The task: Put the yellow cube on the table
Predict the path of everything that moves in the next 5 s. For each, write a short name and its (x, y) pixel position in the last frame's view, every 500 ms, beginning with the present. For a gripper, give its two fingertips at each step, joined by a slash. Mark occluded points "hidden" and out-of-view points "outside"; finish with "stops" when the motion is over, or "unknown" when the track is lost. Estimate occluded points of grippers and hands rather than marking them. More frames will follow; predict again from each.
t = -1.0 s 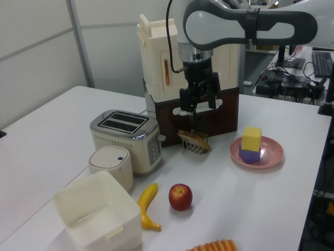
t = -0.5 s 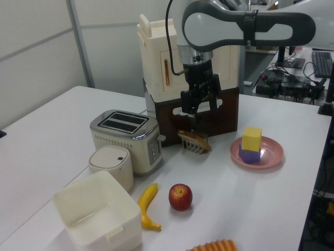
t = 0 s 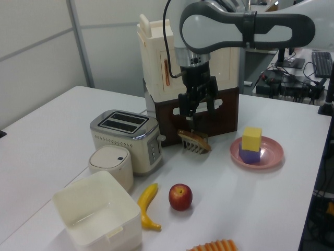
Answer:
yellow cube: (252, 139) (252, 139) (252, 139) (252, 139) (252, 139) (252, 139) (252, 139) (252, 139) (249, 141) (241, 148) (216, 189)
gripper: (211, 113)/(194, 126) (198, 123)/(181, 137) (181, 147)/(166, 163) (184, 172)/(178, 191) (205, 129)/(197, 146) (246, 107)/(238, 120) (262, 117)/(257, 129) (254, 129)/(250, 142) (252, 133)/(249, 141) (239, 143)/(237, 152) (214, 181)/(210, 195)

